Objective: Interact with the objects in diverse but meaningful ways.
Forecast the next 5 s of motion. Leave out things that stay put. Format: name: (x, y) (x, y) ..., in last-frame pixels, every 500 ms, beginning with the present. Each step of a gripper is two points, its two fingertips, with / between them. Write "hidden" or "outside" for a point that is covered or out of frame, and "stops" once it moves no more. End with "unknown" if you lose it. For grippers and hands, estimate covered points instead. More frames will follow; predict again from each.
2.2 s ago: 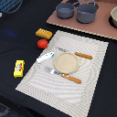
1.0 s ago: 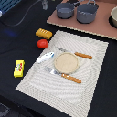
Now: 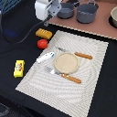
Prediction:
toy bread loaf: (44, 34) (44, 34) (44, 34) (45, 34) (45, 33) (50, 32) (57, 30) (64, 35) (69, 39) (70, 41) (70, 41)
gripper: (46, 21)/(53, 13) (45, 28)/(52, 20) (44, 32)/(51, 24) (43, 37)/(50, 29) (45, 35)/(49, 30) (50, 34)/(54, 29) (56, 33)/(61, 28) (63, 38)/(69, 34) (68, 42)/(75, 38) (68, 43)/(77, 37) (69, 38)/(79, 31)

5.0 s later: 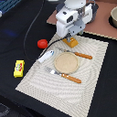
white toy fish: (46, 56) (46, 56) (46, 56) (46, 56) (46, 56) (46, 56) (46, 56) (46, 56) (46, 56) (46, 56) (43, 55)
gripper: (69, 38)/(79, 31) (62, 38)/(73, 32) (50, 42)/(63, 37) (46, 40)/(61, 40) (42, 42)/(56, 47) (36, 46)/(50, 52) (37, 47)/(51, 53) (36, 50)/(49, 56) (36, 51)/(49, 57) (39, 52)/(47, 56) (41, 52)/(45, 54)

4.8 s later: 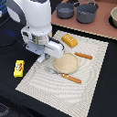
white toy fish: (44, 56) (41, 54) (37, 52) (33, 52) (30, 54) (27, 55) (27, 59) (30, 63) (36, 68) (43, 75) (46, 79)
gripper: (41, 53)/(45, 55) (39, 47)/(43, 49) (34, 46)/(39, 48) (30, 50)/(36, 50) (27, 52)/(33, 50) (24, 55)/(29, 52) (21, 59)/(27, 55) (25, 62)/(31, 58) (32, 68)/(38, 64) (40, 74)/(45, 70) (42, 78)/(47, 74)

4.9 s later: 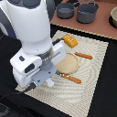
white toy fish: (46, 79) (46, 81) (47, 82) (47, 83) stops
gripper: (42, 78)/(47, 74) (43, 80)/(48, 77) (44, 81)/(48, 77) (39, 84)/(52, 73) (39, 82)/(54, 70) (33, 76)/(50, 64) (17, 69)/(36, 57) (6, 61)/(25, 51) (4, 60)/(26, 56) (7, 63)/(27, 59) (7, 66)/(26, 63)

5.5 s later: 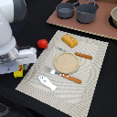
small yellow carton: (19, 69) (19, 69) (17, 69) (18, 68) (20, 65) (29, 53) (45, 39) (61, 30) (73, 31) (82, 34) (88, 36)
gripper: (4, 69)/(22, 66) (4, 70)/(22, 67) (9, 70)/(18, 68) (11, 69)/(19, 68) (12, 67)/(20, 65) (22, 52)/(31, 50) (40, 37)/(49, 34) (56, 29)/(64, 25) (69, 30)/(76, 26) (79, 34)/(85, 30) (87, 38)/(93, 34)

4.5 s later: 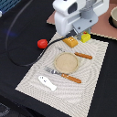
small yellow carton: (82, 34) (88, 36) (92, 36) (93, 35) (93, 40) (93, 45) (93, 46) stops
gripper: (79, 34)/(85, 30) (87, 38)/(93, 34) (92, 36)/(97, 32) (92, 34)/(98, 31) (92, 37)/(99, 35) (88, 40)/(100, 37) (90, 37)/(106, 32) (98, 26)/(109, 17) (102, 24)/(103, 12) (98, 26)/(96, 14) (90, 24)/(88, 12)

